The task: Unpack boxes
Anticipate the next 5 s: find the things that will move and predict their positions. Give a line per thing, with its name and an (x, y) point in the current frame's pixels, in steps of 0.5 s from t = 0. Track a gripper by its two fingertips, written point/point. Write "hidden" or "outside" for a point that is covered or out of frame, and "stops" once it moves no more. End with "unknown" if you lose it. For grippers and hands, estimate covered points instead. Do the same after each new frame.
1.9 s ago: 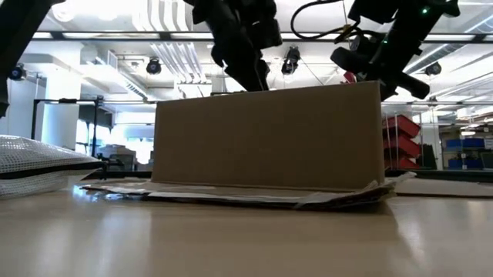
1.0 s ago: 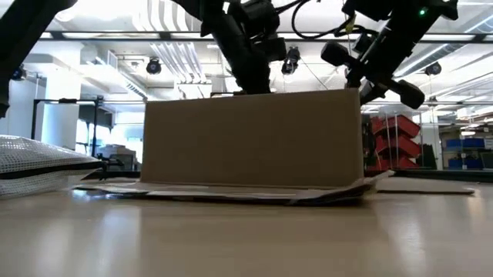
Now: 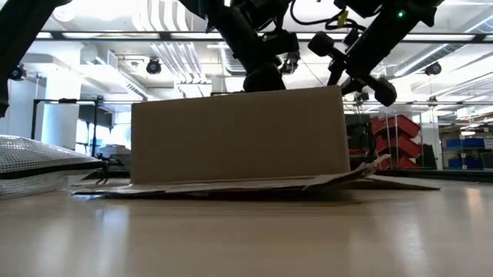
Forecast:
brown cardboard box: (243, 140) (238, 143) (237, 145) (237, 146) (235, 146) (233, 146) (234, 146) (232, 146) (225, 146) (217, 146) (222, 145)
pink-red box cutter: (327, 93) (322, 96) (324, 101) (326, 105) (321, 107) (334, 82) (323, 107) (324, 104) (321, 104) stops
robot's left gripper: (291, 103)/(291, 110) (295, 101)/(295, 108) (284, 112)/(286, 124) (286, 117)/(286, 117) (283, 121)/(283, 121) (282, 122)/(282, 122) (283, 122)/(283, 122) (281, 123)/(281, 123) stops
robot's right gripper: (320, 100)/(322, 101) (314, 93)/(315, 94) (324, 100)/(325, 101) (317, 106)/(319, 106) (312, 108)/(313, 109) (325, 81)/(326, 82) (320, 108)/(321, 109) (313, 111)/(313, 112) (306, 112)/(307, 113) (303, 116)/(303, 117) (306, 117)/(307, 118)

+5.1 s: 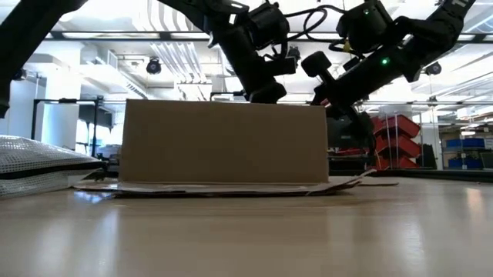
brown cardboard box: (224, 145) (226, 145) (211, 144) (211, 144) (203, 145) (216, 142) (234, 131) (243, 121) (251, 115) (271, 122) (290, 130)
pink-red box cutter: (318, 107) (319, 107) (312, 105) (312, 107) (308, 103) (319, 85) (330, 63) (335, 53) (342, 48) hidden hidden
robot's left gripper: (280, 125)/(280, 125) (280, 126)/(280, 126) (278, 127)/(278, 127) (278, 126)/(278, 126) (274, 130)/(274, 130) (275, 131)/(275, 131) (278, 128)/(278, 128) (276, 130)/(276, 130) (279, 125)/(279, 125) (293, 41)/(293, 40) (287, 47)/(285, 22)
robot's right gripper: (307, 117)/(308, 118) (306, 117)/(307, 118) (297, 109)/(298, 110) (296, 118)/(296, 119) (291, 113)/(291, 114) (304, 93)/(305, 95) (314, 59)/(315, 61) (317, 46)/(318, 48) (326, 52)/(327, 54) (328, 65)/(329, 67) (331, 88)/(332, 89)

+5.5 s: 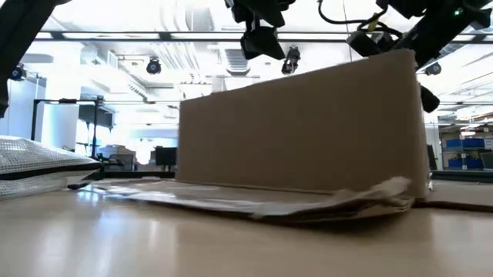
brown cardboard box: (310, 138) (312, 141) (312, 141) (312, 140) (312, 140) (308, 140) (308, 137) (311, 124) (315, 121) (310, 125) (314, 125)
pink-red box cutter: hidden hidden (428, 141) (422, 176) (426, 177) (428, 178) hidden (428, 178) hidden hidden hidden
robot's left gripper: (280, 56)/(280, 27) (281, 55)/(281, 26) (285, 53)/(285, 24) (286, 52)/(286, 23) (289, 61)/(285, 47) (288, 101)/(283, 92) (267, 103)/(261, 83) (258, 57)/(258, 57) (255, 39)/(255, 39) (234, 101)/(234, 101) (241, 98)/(241, 98)
robot's right gripper: (354, 112)/(356, 113) (375, 98)/(376, 99) (420, 140)/(425, 140) (393, 122)/(409, 126) (375, 102)/(380, 107) (371, 116)/(375, 120) (369, 114)/(373, 119) (361, 111)/(367, 116) (357, 115)/(365, 119) (336, 73)/(339, 84) (332, 105)/(332, 105)

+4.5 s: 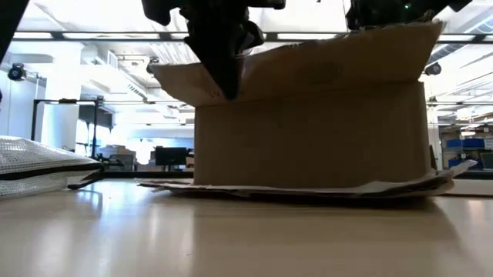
brown cardboard box: (310, 125) (314, 125) (314, 125) (315, 123) (317, 121) (311, 114) (295, 101) (290, 101) (288, 107) (290, 115) (293, 118)
robot's left gripper: (234, 101)/(234, 101) (241, 98)/(241, 98) (241, 98)/(241, 98) (240, 94)/(240, 94) (222, 89)/(222, 89) (212, 75)/(211, 74) (219, 4)/outside (241, 7)/(248, 1) (272, 41)/(281, 24) (255, 61)/(269, 42) (249, 57)/(266, 42)
robot's right gripper: (336, 73)/(339, 84) (332, 105)/(332, 105) (329, 120)/(331, 114) (326, 78)/(326, 78) (339, 79)/(339, 79) (361, 118)/(361, 118) (353, 121)/(353, 121) (348, 120)/(348, 120) (343, 118)/(343, 118) stops

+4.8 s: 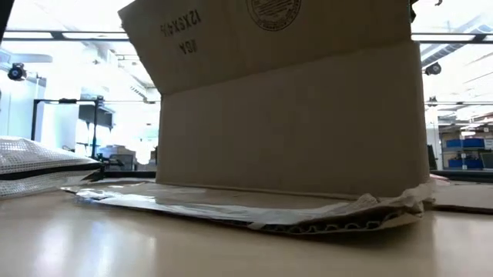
brown cardboard box: (291, 119) (297, 118) (303, 118) (276, 119) (278, 113) (273, 95) (271, 109) (290, 112) (293, 112) (297, 103) (313, 95)
robot's left gripper: (248, 52)/(262, 31) (271, 82)/(297, 72) (268, 90)/(292, 91) (233, 103)/(247, 112) (245, 71)/(245, 71) (219, 51)/(219, 51) (221, 50)/(221, 50) (237, 47)/(237, 47) stops
robot's right gripper: (341, 117)/(341, 117) (341, 118)/(341, 118) (341, 118)/(341, 118) (341, 118)/(341, 118) (341, 118)/(341, 118) (341, 117)/(341, 117) (327, 47)/(327, 49) (325, 38)/(314, 53) (329, 86)/(315, 100) (333, 97)/(319, 111) (356, 94)/(342, 112)

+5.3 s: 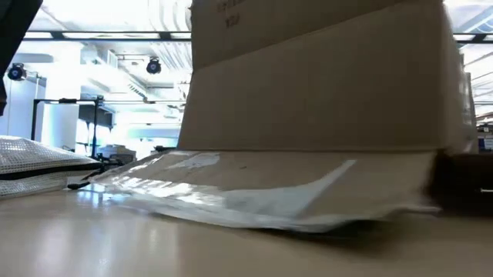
brown cardboard box: (324, 91) (323, 94) (311, 102) (295, 99) (300, 67) (311, 53) (327, 79) (344, 105) (347, 116) (341, 116) (337, 117)
robot's left gripper: (240, 46)/(240, 46) (240, 46)/(240, 46) (236, 38)/(236, 38) (239, 27)/(239, 27) (242, 17)/(242, 17) (234, 22)/(234, 22) (202, 25)/(202, 25) outside (298, 13)/(298, 12) (301, 24)/(301, 24) (276, 62)/(276, 62)
robot's right gripper: (355, 79)/(343, 99) (366, 67)/(349, 101) (347, 72)/(329, 98) (315, 59)/(301, 82) (328, 65)/(312, 96) (340, 81)/(325, 108) (341, 102)/(333, 122) (306, 95)/(302, 110) (304, 95)/(304, 101) (295, 95)/(296, 96) (289, 88)/(289, 88)

